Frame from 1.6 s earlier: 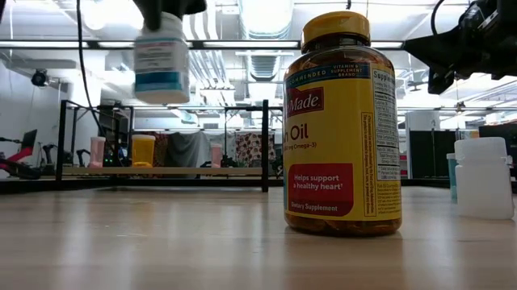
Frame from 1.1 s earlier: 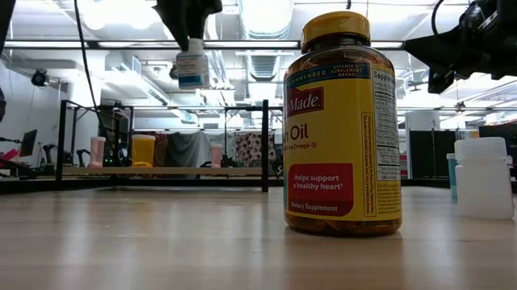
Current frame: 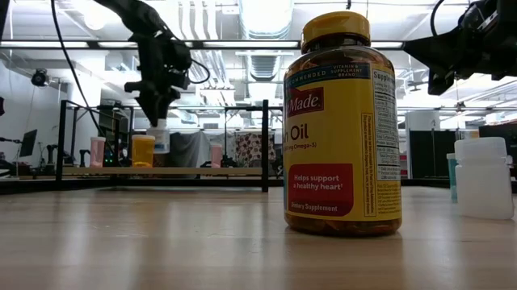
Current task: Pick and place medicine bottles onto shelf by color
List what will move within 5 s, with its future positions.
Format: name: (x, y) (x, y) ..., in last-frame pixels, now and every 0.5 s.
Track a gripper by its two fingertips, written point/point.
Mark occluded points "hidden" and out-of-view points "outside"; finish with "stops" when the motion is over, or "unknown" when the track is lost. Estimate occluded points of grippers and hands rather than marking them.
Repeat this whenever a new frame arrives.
white bottle with blue label: (158, 136) (159, 143) (160, 148) stops
robot's left gripper: (161, 125)/(155, 125) (160, 133)/(154, 134) (160, 138)/(155, 139) (160, 138)/(154, 140) (161, 130)/(154, 132) (178, 87)/(176, 88) (205, 23)/(203, 23) (176, 83)/(176, 83) (157, 143)/(157, 143) (146, 148)/(146, 148) (161, 116)/(161, 116)
robot's right gripper: (405, 54)/(405, 54) (405, 54)/(405, 54) (405, 54)/(405, 54) (405, 54)/(405, 54) (405, 55)/(405, 55) (405, 55)/(405, 55) (413, 17)/(413, 17) (408, 25)/(408, 25) (406, 30)/(406, 30) stops

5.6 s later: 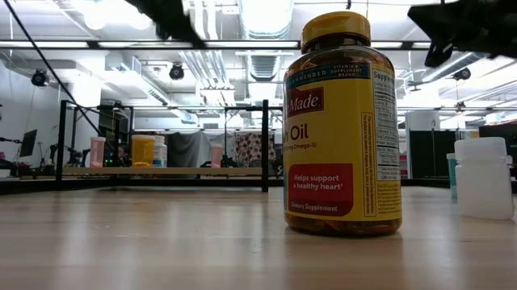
large yellow fish oil bottle: (343, 126) (343, 126) (343, 126) (343, 126) (343, 126) (343, 126) (342, 126) (340, 125) (339, 125) (303, 105) (260, 79)
robot's left gripper: (207, 45)/(207, 45) outside outside outside outside outside outside outside outside outside outside
robot's right gripper: (402, 17)/(402, 17) outside outside outside outside outside outside/(319, 21) (351, 40)/(323, 72) (345, 60)/(329, 77) outside/(290, 8) outside/(239, 8)

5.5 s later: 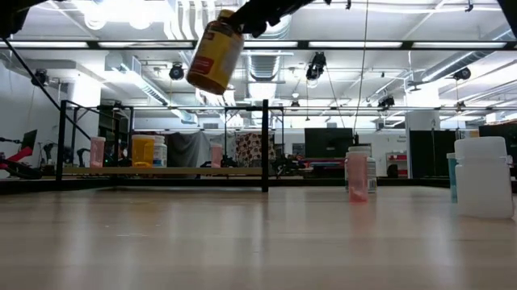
large yellow fish oil bottle: (216, 54) (210, 84) (209, 114) (209, 127) (212, 131) (215, 134) (216, 135) (216, 135) (218, 136) stops
robot's right gripper: (230, 17)/(225, 23) (221, 56)/(216, 57) (220, 87)/(215, 87) (219, 99)/(215, 99) (220, 102)/(218, 102) (220, 100)/(218, 100) (215, 75)/(215, 76) (207, 85)/(207, 85) (219, 104)/(219, 104) (226, 99)/(226, 99) (216, 84)/(216, 84)

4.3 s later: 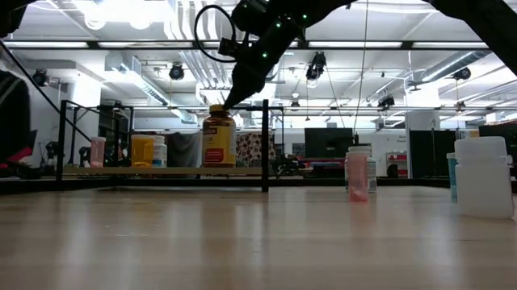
large yellow fish oil bottle: (219, 136) (220, 137) (221, 137) (227, 136) (232, 135) stops
robot's right gripper: (227, 104)/(227, 104) (219, 86)/(219, 86) (219, 98)/(219, 98) (229, 101)/(229, 101) (232, 93)/(232, 93) (235, 48)/(235, 48) (261, 52)/(260, 52) (292, 42)/(292, 42) (303, 56)/(303, 56) (306, 65)/(306, 65) (309, 70)/(308, 70)

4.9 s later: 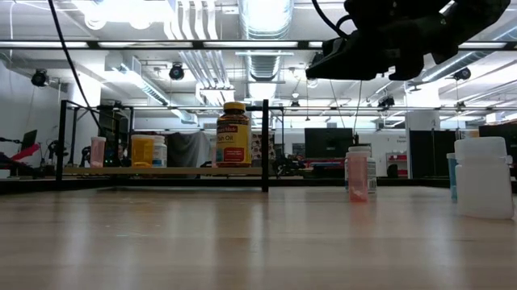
translucent teal pill bottle: hidden hidden hidden hidden hidden (100, 22) (175, 49) (200, 92) (185, 120) (185, 137) (187, 151)
robot's left gripper: outside outside outside outside outside outside (172, 49)/(177, 40) (196, 86)/(199, 82) (183, 113)/(184, 113) (186, 140)/(187, 142) (185, 143)/(187, 145)
robot's right gripper: (308, 71)/(308, 70) (309, 70)/(308, 70) (309, 70)/(308, 70) (309, 71)/(309, 71) (309, 71)/(309, 71) (312, 79)/(312, 79) (328, 58)/(328, 58) (345, 41)/(345, 41) stops

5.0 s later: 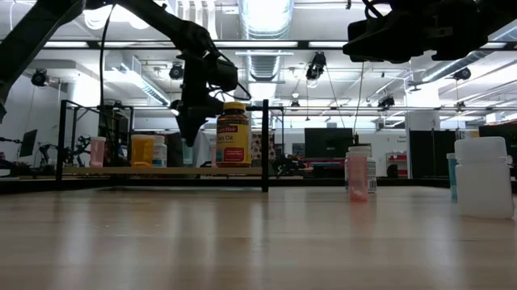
robot's left gripper: (185, 143)/(187, 145) (185, 144)/(187, 146) (187, 144)/(189, 146) (187, 145)/(189, 146) (187, 145)/(189, 146) (189, 145)/(192, 146) (189, 145)/(192, 147) (184, 148)/(189, 150) (190, 105)/(195, 105) (221, 27)/(223, 20) (216, 25)/(216, 17)
robot's right gripper: (346, 45)/(346, 45) (347, 46)/(346, 46) (347, 48)/(346, 48) (347, 48)/(347, 48) (347, 48)/(347, 49) (347, 48)/(347, 48) (347, 49)/(347, 49) (347, 48)/(347, 49) (344, 39)/(343, 39) (342, 43)/(342, 43) (330, 46)/(327, 51)

